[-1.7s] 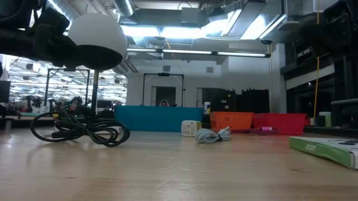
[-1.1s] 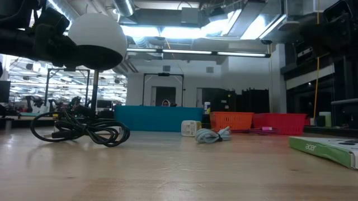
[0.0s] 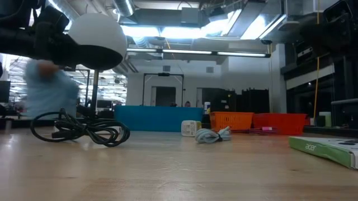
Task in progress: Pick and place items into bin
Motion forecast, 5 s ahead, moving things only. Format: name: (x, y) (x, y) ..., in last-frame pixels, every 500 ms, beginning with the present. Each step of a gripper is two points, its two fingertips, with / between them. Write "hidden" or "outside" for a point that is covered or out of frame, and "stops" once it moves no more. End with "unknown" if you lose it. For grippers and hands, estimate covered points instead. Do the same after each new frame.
robot's left gripper: (102, 57)/(102, 57) (102, 56)/(102, 55) (102, 53)/(102, 53) (98, 54)/(98, 54) (98, 59)/(98, 59) (107, 42)/(107, 42) (113, 65)/(113, 65) (110, 69)/(110, 69) (108, 69)/(108, 69) (101, 62)/(101, 62) (81, 77)/(81, 77)
robot's right gripper: (301, 33)/(301, 33) (300, 34)/(300, 34) (300, 34)/(300, 34) (300, 35)/(300, 35) (292, 47)/(292, 47) (285, 35)/(285, 35) (276, 54)/(276, 54) (262, 47)/(262, 47) (250, 40)/(250, 40) (208, 38)/(208, 38) (148, 57)/(148, 57)

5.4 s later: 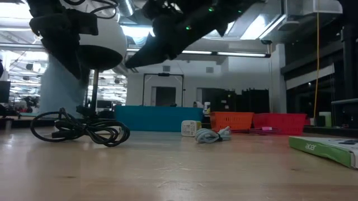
robot's left gripper: (80, 78)/(80, 78) (80, 79)/(79, 78) (75, 87)/(72, 87) (71, 98)/(68, 99) (69, 100)/(69, 100) (69, 100)/(69, 100) (62, 110)/(62, 110) (77, 110)/(77, 110) (70, 122)/(70, 122) stops
robot's right gripper: (127, 68)/(127, 68) (124, 84)/(124, 84) (127, 88)/(126, 88) (131, 93)/(131, 93) (132, 102)/(132, 101) (130, 100)/(130, 99) (128, 97)/(128, 96) stops

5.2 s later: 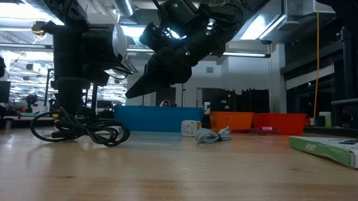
white product box: (101, 133) (95, 130) (95, 130) (95, 130) (96, 130) (96, 127) (96, 121) (97, 113) (110, 108) (130, 105) (161, 70)
robot's left gripper: (70, 123)/(70, 123) (68, 128)/(68, 128) (67, 128)/(67, 128) (69, 128)/(69, 128) (73, 129)/(73, 129) (74, 129)/(74, 129) (76, 128)/(76, 128) (83, 127)/(83, 127) (92, 118)/(92, 118) (105, 89)/(105, 89) (118, 69)/(118, 69)
robot's right gripper: (128, 97)/(128, 96) (128, 99)/(129, 98) (125, 118)/(127, 110) (127, 121)/(130, 112) (129, 130)/(131, 118) (124, 127)/(126, 114) (118, 120)/(120, 109) (117, 113)/(117, 112) (130, 109)/(130, 108) (148, 99)/(148, 99) (179, 65)/(179, 64)

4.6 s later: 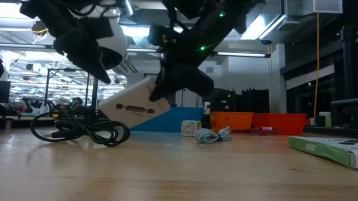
white product box: (134, 104) (171, 65) (203, 53) (213, 58) (227, 65) (229, 70) (229, 75) (231, 86) (231, 94) (230, 104) (229, 108)
robot's left gripper: (109, 83)/(109, 83) (123, 64)/(123, 64) (141, 60)/(141, 60) (141, 63)/(141, 63) (142, 60)/(142, 60) stops
robot's right gripper: (151, 99)/(151, 99) (189, 61)/(189, 61) (222, 49)/(221, 49) (225, 59)/(226, 59) (237, 66)/(238, 66) (236, 63)/(237, 63) (234, 70)/(235, 69) (235, 81)/(236, 81) (234, 86)/(234, 86) (235, 97)/(235, 97) (232, 101)/(232, 100)

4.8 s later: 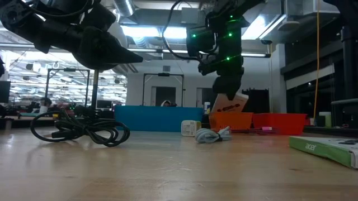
robot's right gripper: (232, 100)/(232, 99) (232, 102)/(232, 100) (232, 102)/(232, 100) (230, 104)/(230, 102) (229, 109)/(229, 103) (230, 109)/(229, 103) (231, 102)/(229, 94) (223, 95)/(223, 89) (234, 89)/(235, 86) (240, 92)/(241, 90) (236, 77)/(234, 78)

